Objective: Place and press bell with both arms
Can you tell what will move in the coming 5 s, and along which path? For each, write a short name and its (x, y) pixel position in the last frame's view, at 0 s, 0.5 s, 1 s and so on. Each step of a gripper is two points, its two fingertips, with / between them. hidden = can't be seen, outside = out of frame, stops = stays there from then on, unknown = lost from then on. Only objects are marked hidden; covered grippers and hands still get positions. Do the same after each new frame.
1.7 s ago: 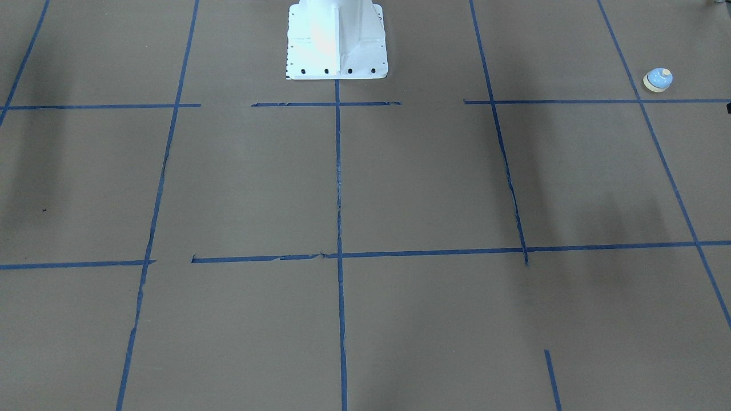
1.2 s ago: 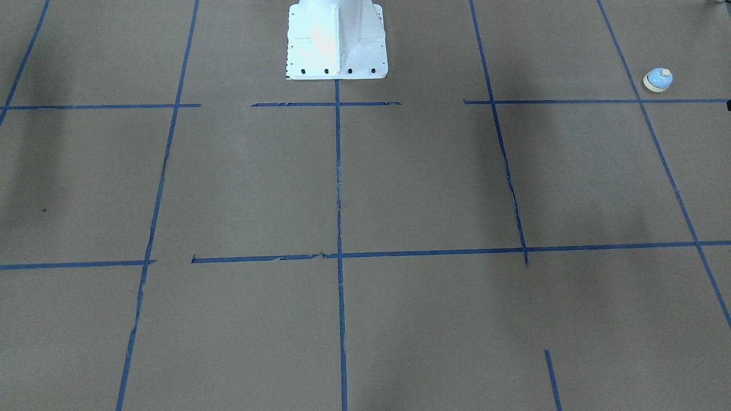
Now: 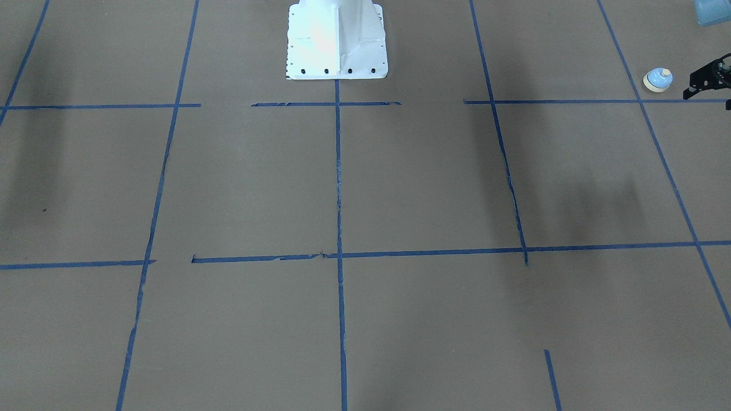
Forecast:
small blue bell: (658, 80) (658, 80) (658, 80) (658, 80) (658, 80) (658, 80) (658, 80) (658, 80) (657, 84) (649, 104) (641, 124)
robot's left gripper: (725, 106)/(686, 96) (704, 80)/(669, 71) (703, 73)/(670, 65) (702, 68)/(669, 62) (692, 70)/(660, 63) (677, 81)/(646, 74) (676, 81)/(645, 75) (675, 81)/(644, 74) (667, 83)/(645, 78) (656, 92)/(634, 85) (655, 121)/(630, 114)

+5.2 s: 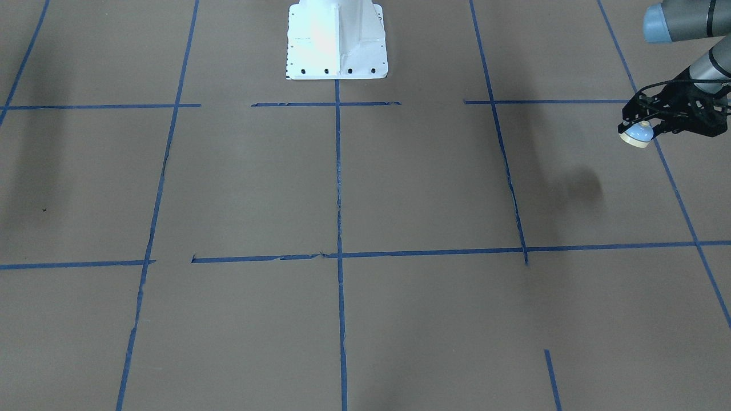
small blue bell: (637, 134) (545, 161) (453, 188) (394, 203) (349, 212) stops
robot's left gripper: (644, 139)/(619, 132) (568, 171)/(543, 165) (471, 183)/(443, 182) (391, 204)/(362, 207) (361, 209)/(333, 211) (357, 207)/(329, 208) (358, 206)/(318, 208) (417, 215)/(375, 216) (545, 200)/(500, 195) (691, 185)/(643, 177) outside/(727, 139)
robot's right gripper: outside outside outside outside outside outside outside outside outside outside (12, 159)/outside

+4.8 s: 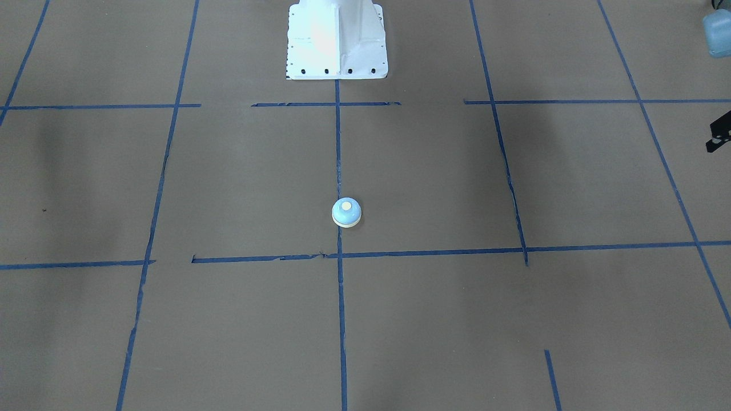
robot's left gripper: outside/(710, 149) outside/(725, 131) outside/(721, 124) stops
robot's right gripper: outside (93, 163)/(42, 173) (248, 173)/(203, 176) (321, 188)/(308, 188) (341, 208)/(341, 208) (346, 209)/(346, 209) (347, 208)/(347, 208) (346, 208)/(346, 208) (355, 203)/(355, 203) (343, 215)/(329, 214) (233, 246)/(185, 249)

